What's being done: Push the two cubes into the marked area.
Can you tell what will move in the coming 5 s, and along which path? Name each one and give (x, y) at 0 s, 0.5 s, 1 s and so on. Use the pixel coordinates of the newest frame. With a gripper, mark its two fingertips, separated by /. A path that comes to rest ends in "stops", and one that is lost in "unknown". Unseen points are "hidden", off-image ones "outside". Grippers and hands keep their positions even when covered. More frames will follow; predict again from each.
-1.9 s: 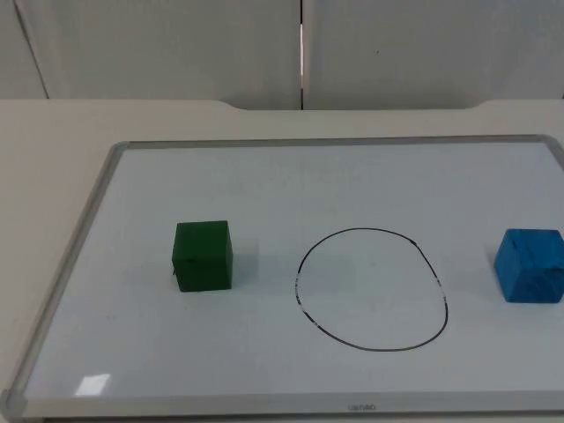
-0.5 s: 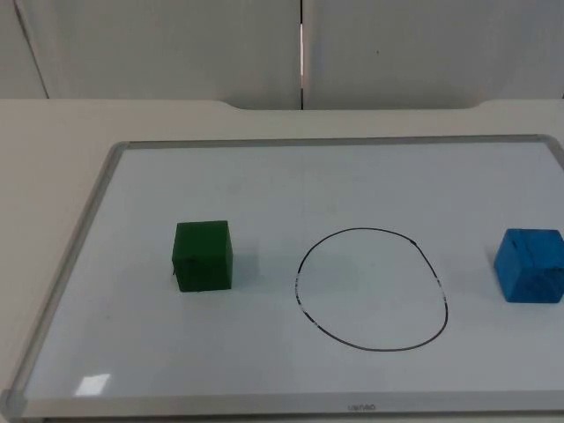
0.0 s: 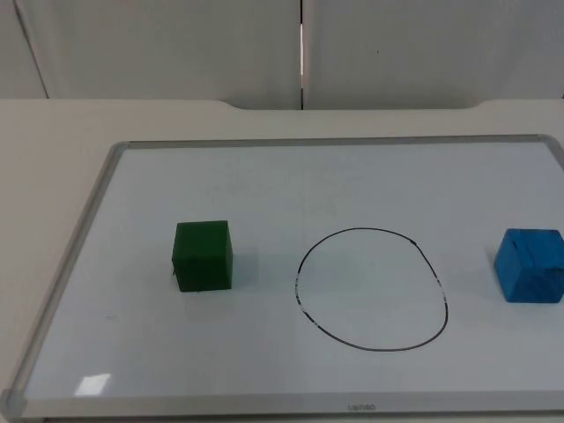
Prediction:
green cube: (203, 256) (203, 256) (203, 256) (203, 256) (203, 256) (204, 256) (211, 256) (218, 257) (231, 259) (245, 262) (256, 265)
robot's left gripper: outside outside (60, 193)/(60, 193) (113, 221)/(113, 221) (127, 235)/(127, 235) (149, 262)/(149, 262) (172, 265)/(172, 265) (186, 257)/(186, 257) (205, 263)/(205, 263) (215, 262)/(215, 262) (227, 265)/(227, 265)

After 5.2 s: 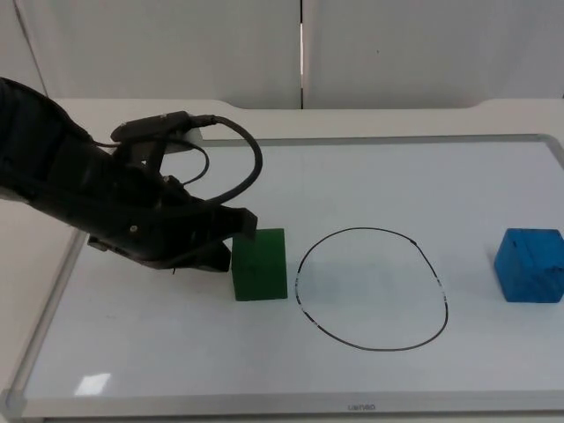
green cube: (259, 265) (273, 267) (288, 268) (302, 270) (311, 272) (320, 275) (331, 278) (342, 281) stops
robot's left gripper: (226, 264)/(226, 264) (231, 270)/(231, 270) (259, 272)/(259, 272) (269, 274)/(269, 274) (273, 261)/(273, 261) (290, 269)/(290, 269) (313, 269)/(313, 269) (311, 268)/(311, 268) (277, 18)/(277, 18) outside outside

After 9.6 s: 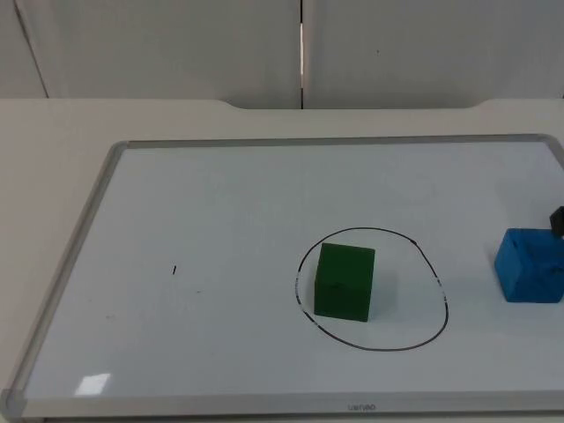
blue cube: (533, 266) (528, 266) (523, 266) (509, 268) (492, 270) (476, 271) (465, 272) (458, 273) (457, 273) (449, 273) (431, 273)
robot's right gripper: outside outside outside outside outside (547, 247)/(548, 247) (548, 261)/(549, 261) (531, 255)/(531, 255) (530, 254)/(530, 254) (525, 243)/(526, 243) (496, 265)/(497, 265)

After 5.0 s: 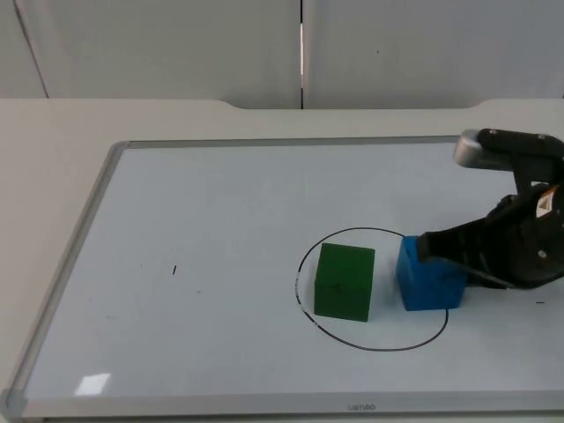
blue cube: (431, 273) (420, 276) (412, 278) stops
robot's right gripper: (496, 265)/(497, 265) (486, 265)/(486, 265) (479, 269)/(479, 269) (553, 141)/(553, 141) outside outside outside outside outside outside outside

